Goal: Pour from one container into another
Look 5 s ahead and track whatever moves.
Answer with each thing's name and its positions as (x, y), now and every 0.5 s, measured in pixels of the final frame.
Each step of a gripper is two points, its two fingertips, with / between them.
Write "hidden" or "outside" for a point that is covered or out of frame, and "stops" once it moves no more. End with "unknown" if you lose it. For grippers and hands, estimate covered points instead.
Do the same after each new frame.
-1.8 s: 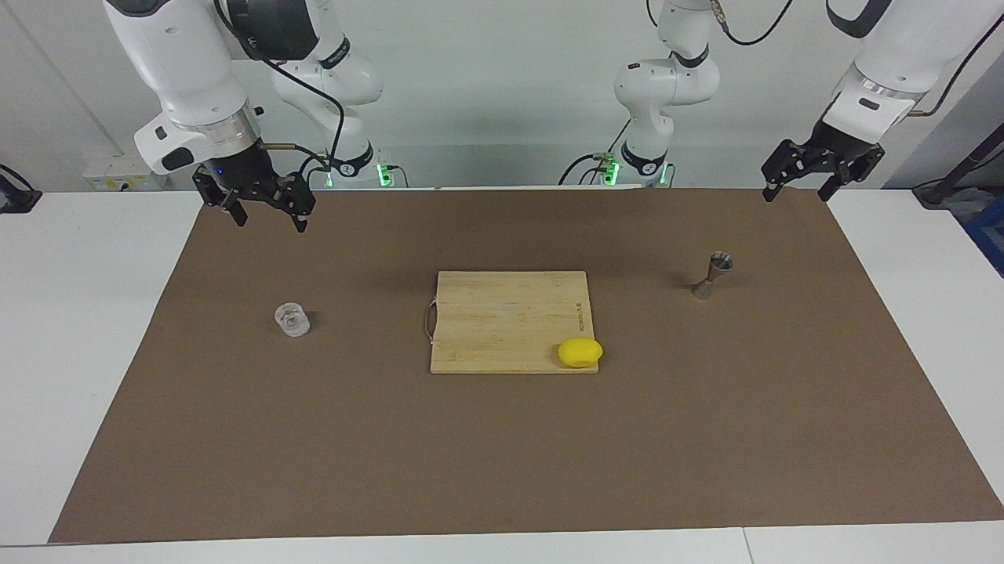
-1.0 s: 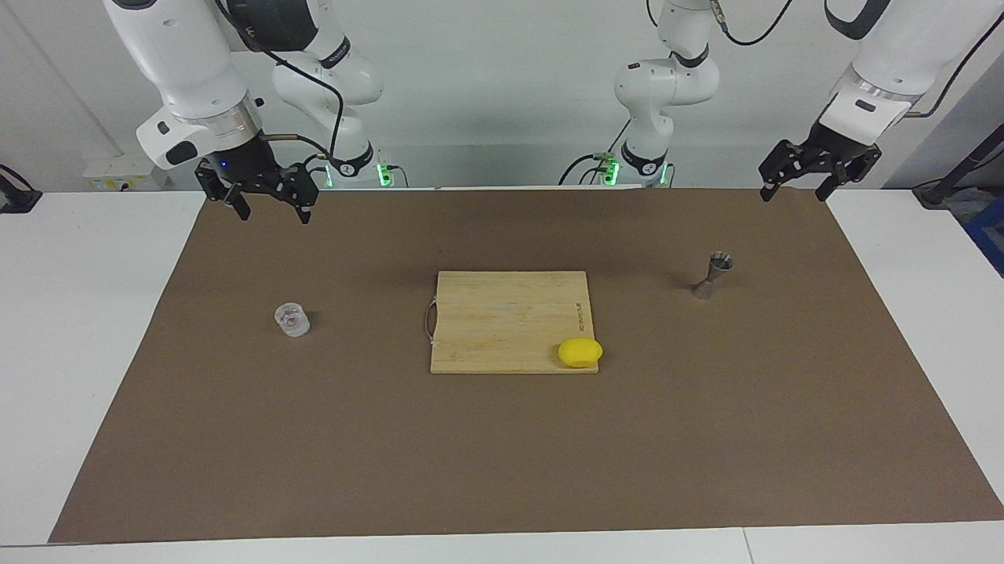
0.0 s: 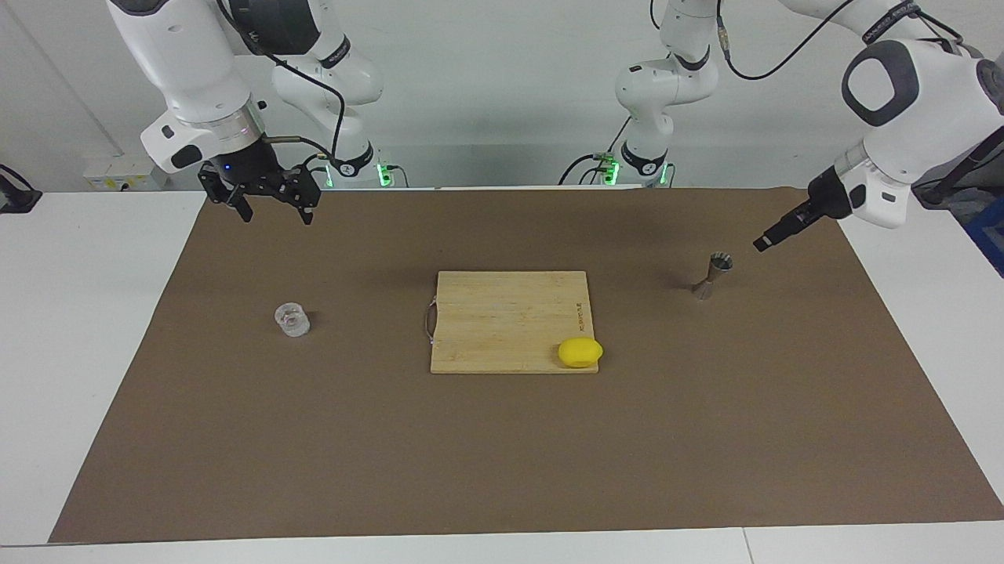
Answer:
metal jigger: (712, 276) (712, 276) (712, 276) (712, 276) (712, 276) (712, 276) (712, 276) (712, 276) (696, 282) (639, 289) (551, 290)
robot's left gripper: (759, 245)/(786, 227) (773, 280)/(757, 249) (770, 277)/(742, 245) (750, 273)/(724, 241) (742, 279)/(716, 248) (736, 282)/(710, 252) (733, 284)/(707, 255) (723, 280)/(709, 264) (717, 287)/(703, 269) (654, 294)/(640, 273) (549, 295)/(537, 275)
robot's right gripper: (251, 217)/(307, 219) (240, 219)/(295, 222) (224, 235)/(277, 241) (225, 236)/(262, 259) (231, 252)/(238, 289) (239, 282)/(235, 320) (262, 308)/(258, 344) (289, 308)/(285, 342) (300, 307)/(294, 342) stops

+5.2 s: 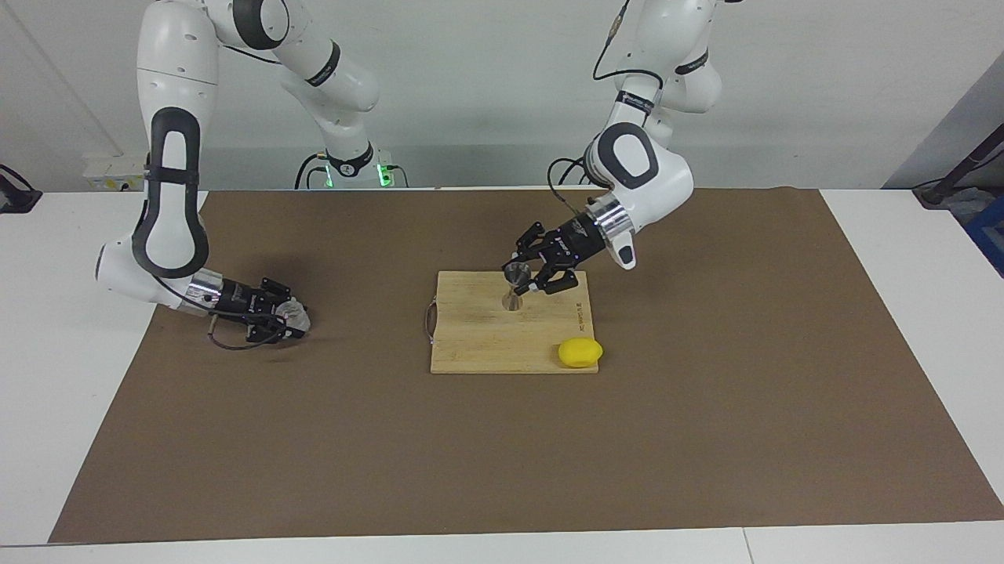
metal jigger: (515, 287) (486, 305) (474, 314) stops
small clear cup: (292, 318) (293, 317) (299, 312) (331, 298) (366, 294) (397, 293) (428, 292) (453, 287) (445, 293) stops
robot's left gripper: (516, 293)/(504, 273) (485, 315)/(475, 295) (469, 322)/(460, 302) (463, 321)/(455, 301) (474, 327)/(457, 291) (481, 320)/(462, 284) (529, 317)/(506, 283) (616, 333)/(594, 304) (706, 347)/(694, 322) (742, 334)/(754, 310) (759, 270)/(799, 263)
robot's right gripper: (307, 313)/(304, 335) (306, 315)/(304, 333) (313, 310)/(309, 330) (347, 296)/(344, 317) (379, 294)/(376, 316) (405, 294)/(403, 316) (432, 296)/(429, 317) (450, 289)/(452, 308) (438, 296)/(443, 315) stops

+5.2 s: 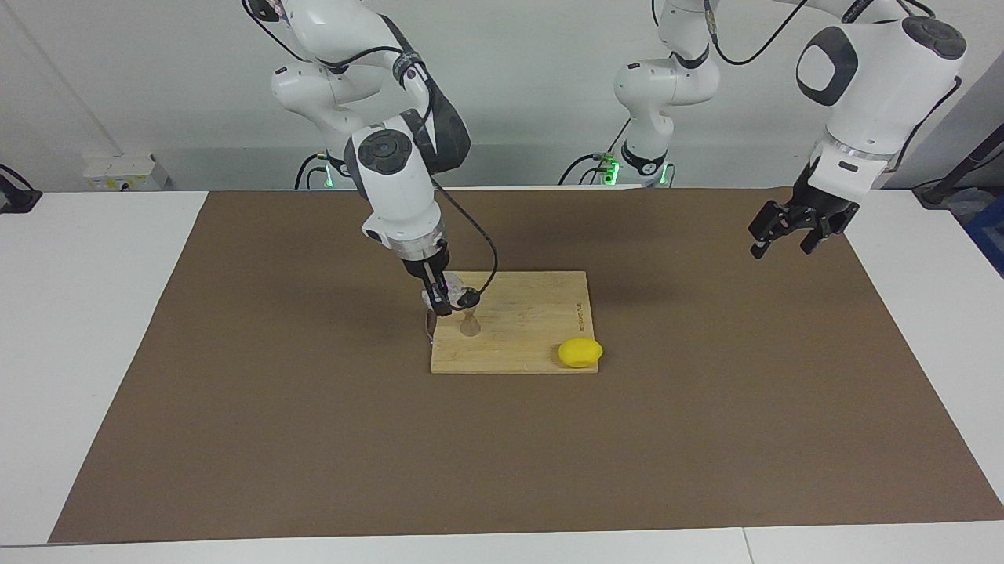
small clear cup: (444, 293) (445, 293) (403, 306) (352, 319) (316, 326) stops
robot's left gripper: (759, 256)/(804, 251) (741, 222)/(792, 220) (761, 205)/(811, 201) stops
robot's right gripper: (442, 294)/(447, 313) (443, 294)/(445, 315) (408, 307)/(407, 329) (352, 319)/(349, 340) (327, 323)/(325, 343) (311, 315)/(306, 349) (267, 293)/(266, 325) (286, 286)/(313, 307) (281, 282)/(325, 292) (252, 238)/(306, 243) (247, 223)/(303, 228)

